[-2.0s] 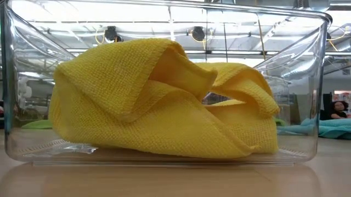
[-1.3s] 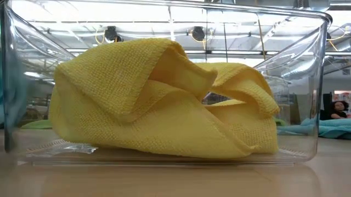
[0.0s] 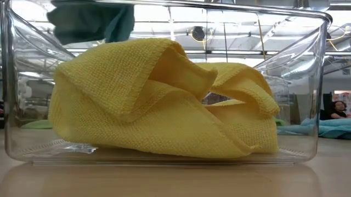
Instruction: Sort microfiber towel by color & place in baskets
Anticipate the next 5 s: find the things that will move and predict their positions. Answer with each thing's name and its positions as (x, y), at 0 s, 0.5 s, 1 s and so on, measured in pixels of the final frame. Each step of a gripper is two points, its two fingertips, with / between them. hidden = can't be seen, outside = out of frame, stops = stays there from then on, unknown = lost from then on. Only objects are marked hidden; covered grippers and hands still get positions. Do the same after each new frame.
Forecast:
teal towel: (92, 18) (125, 21) (141, 21) (162, 25) (186, 29) (194, 31) (193, 10) (201, 3) (213, 1) (228, 3) (213, 18)
robot's left gripper: outside (133, 2)/(133, 2) outside outside outside outside outside outside outside outside outside
robot's right gripper: (171, 3)/(171, 3) (148, 2)/outside (147, 4)/(145, 1) (155, 14)/(154, 13) (180, 25)/(180, 24) (192, 28)/(191, 28) outside outside outside outside (230, 17)/(216, 18)

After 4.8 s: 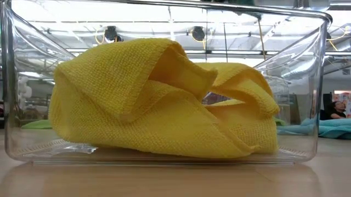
teal towel: (237, 4) (181, 39) (186, 55) (190, 74) (192, 97) stops
robot's left gripper: outside (161, 30)/(161, 30) (164, 60)/(164, 60) (164, 63)/(169, 62) (166, 64)/(172, 59) (185, 46)/(191, 39) (198, 38)/(207, 30) (201, 36)/(210, 27) (202, 31)/(210, 21) (203, 30)/(210, 21) (204, 28)/(209, 22)
robot's right gripper: (217, 3)/(204, 4) (261, 44)/(248, 42) (276, 13)/(268, 12) (278, 22)/(272, 19) (282, 31)/(278, 29) (287, 48)/(284, 46) (311, 87)/(308, 84) (318, 105)/(314, 99) (309, 113)/(314, 109) (307, 133)/(316, 126) (310, 134)/(312, 133)

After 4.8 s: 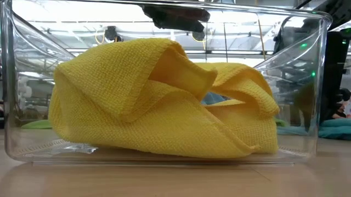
turquoise towel: (324, 128) (321, 125) (306, 85) (277, 27) (255, 21) (248, 24) (249, 19) (249, 13) (231, 23) (213, 25) (204, 29)
robot's left gripper: (204, 29)/(209, 22) (204, 28)/(208, 24) (205, 27)/(208, 24) (213, 8)/outside outside outside outside outside (232, 6)/(233, 6) (212, 8)/(212, 7) (208, 19)/(208, 19)
robot's right gripper: (307, 133)/(312, 131) (301, 127)/(302, 127) (279, 85)/(279, 85) (256, 16)/(256, 17) outside outside outside outside outside outside outside

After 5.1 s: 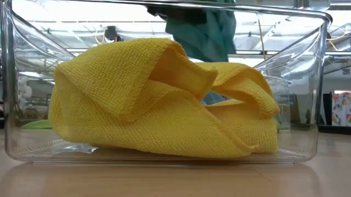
turquoise towel: (203, 30) (204, 23) (206, 18) (207, 16) (206, 13) (209, 13) (213, 16) (236, 18) (224, 15) (217, 14) (219, 15)
robot's left gripper: (207, 20)/(207, 20) (208, 9)/(208, 9) outside outside outside outside (196, 0)/outside outside outside outside outside
robot's right gripper: outside outside outside outside outside/(212, 10) outside/(214, 9) (221, 8)/(220, 9) (239, 6)/(238, 7) (227, 3)/(226, 5) (220, 3)/(219, 5) outside/(223, 0)

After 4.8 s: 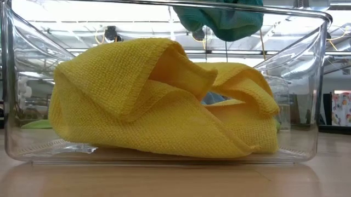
turquoise towel: (219, 14) (218, 15) (189, 56) hidden hidden hidden hidden hidden hidden hidden hidden
robot's left gripper: outside outside (184, 41)/(184, 43) (155, 83)/(155, 85) (149, 104)/(148, 107) (158, 85)/(158, 90) (141, 86)/(139, 92) (142, 77)/(140, 83) (140, 58)/(139, 68) (129, 56)/(129, 58) (111, 82)/(111, 82)
robot's right gripper: outside/(223, 1) outside/(222, 0) (250, 25)/(241, 35) (261, 30)/(251, 34) (260, 31)/(252, 34) (261, 32)/(253, 35) (260, 32)/(252, 33) (266, 35)/(258, 36) (289, 64)/(278, 62) (278, 76)/(269, 71) (265, 90)/(263, 89)

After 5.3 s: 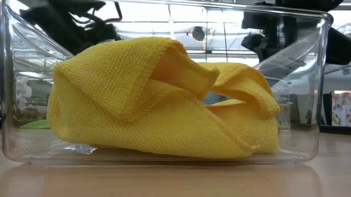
teal towel: (192, 99) (194, 99) (196, 99) (198, 99) (201, 99) stops
clear plastic basket: (164, 84) (164, 84) (164, 84) (165, 84) (168, 84) (171, 84) stops
green towel: (49, 124) (49, 124) (49, 124) (49, 124) (49, 124) (49, 124) (49, 124) (49, 124) (54, 124) (64, 123) (70, 121)
robot's left gripper: (118, 90)/(118, 90) (130, 88)/(130, 88) (103, 101)/(103, 101) (51, 63)/(50, 62) (73, 88)/(73, 88) (103, 91)/(103, 92) (99, 101)/(101, 104) (99, 107)/(104, 111) (90, 124)/(93, 128) (108, 118)/(108, 118) (108, 101)/(108, 101)
robot's right gripper: (259, 92)/(258, 92) (263, 94)/(263, 94) (289, 95)/(289, 95) (301, 86)/(301, 86) (309, 85)/(309, 85) (320, 95)/(320, 95) (307, 82)/(307, 82) (299, 70)/(299, 70) (294, 65)/(294, 65) (263, 32)/(263, 32) outside

